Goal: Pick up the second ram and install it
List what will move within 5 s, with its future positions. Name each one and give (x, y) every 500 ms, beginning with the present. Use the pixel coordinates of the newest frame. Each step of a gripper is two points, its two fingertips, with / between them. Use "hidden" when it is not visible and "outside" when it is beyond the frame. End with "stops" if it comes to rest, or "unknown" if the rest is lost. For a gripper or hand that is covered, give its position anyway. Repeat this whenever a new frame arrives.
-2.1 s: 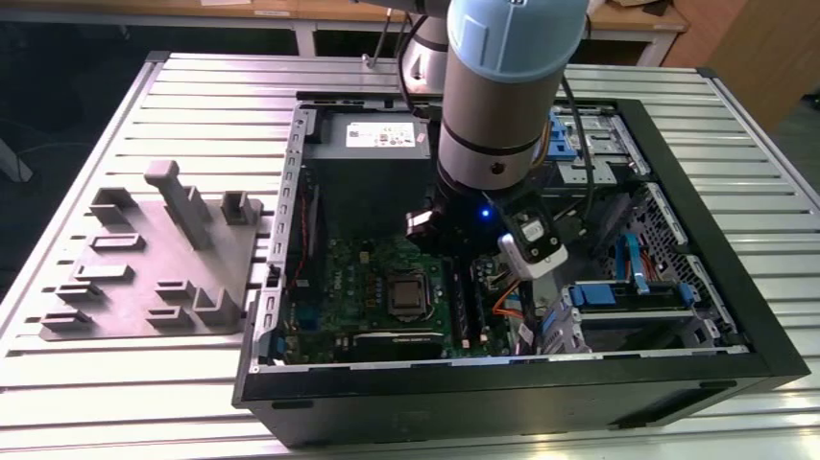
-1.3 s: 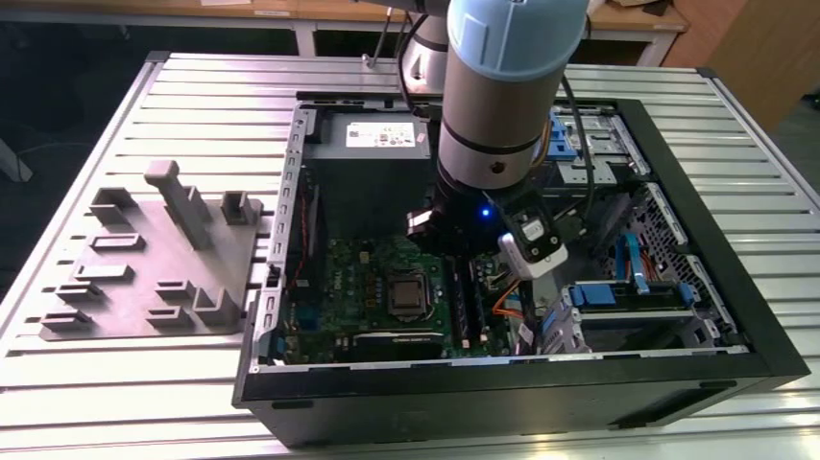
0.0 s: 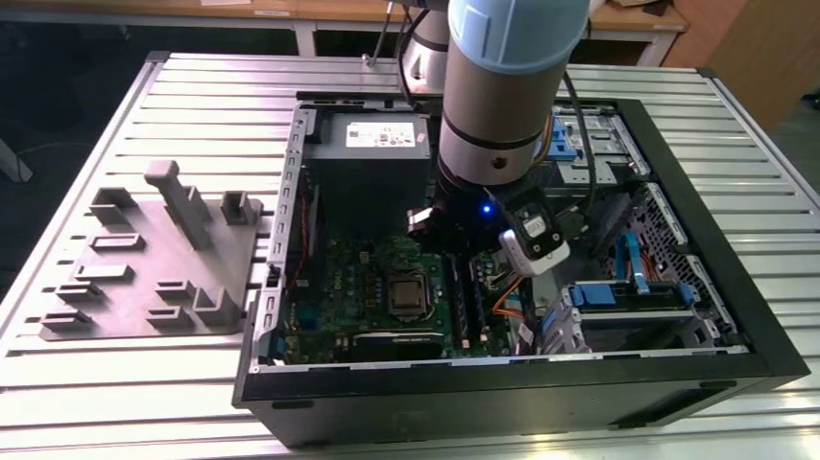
gripper: (464, 269)/(464, 269) (464, 268)/(464, 268) (463, 264)/(463, 264) (462, 258)/(462, 258) (461, 252)/(461, 252) (461, 251)/(461, 251) (461, 247)/(460, 247) stops

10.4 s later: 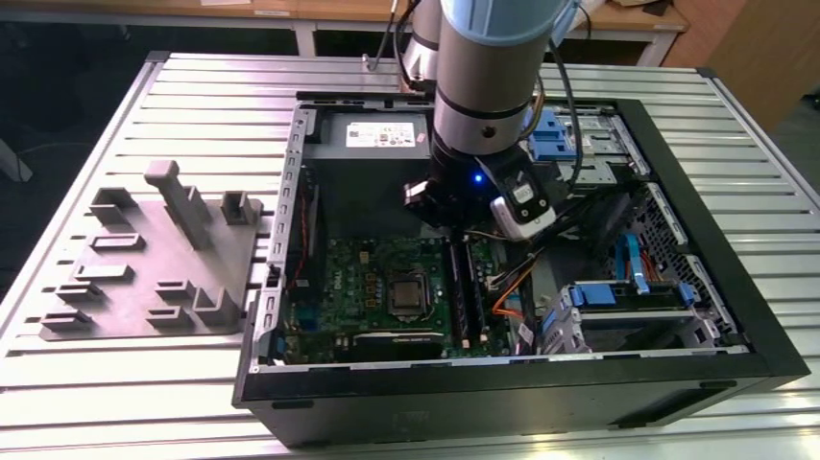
gripper: (458, 242)/(458, 242) (459, 249)/(459, 249) (461, 258)/(461, 258) (463, 270)/(462, 270) (465, 283)/(464, 283) (466, 294)/(466, 294) (467, 302)/(467, 302) (468, 304)/(468, 304) stops

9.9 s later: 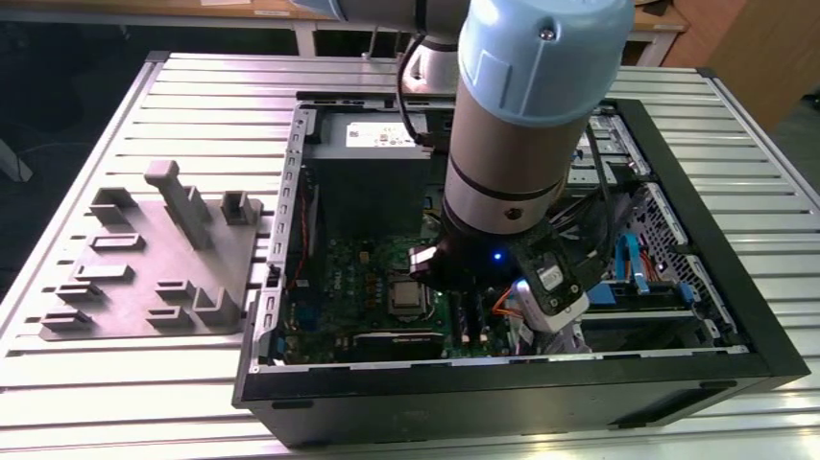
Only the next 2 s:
gripper: (469, 304)/(469, 304) (468, 297)/(468, 297) (466, 286)/(466, 286) (464, 275)/(464, 275) (464, 271)/(464, 271)

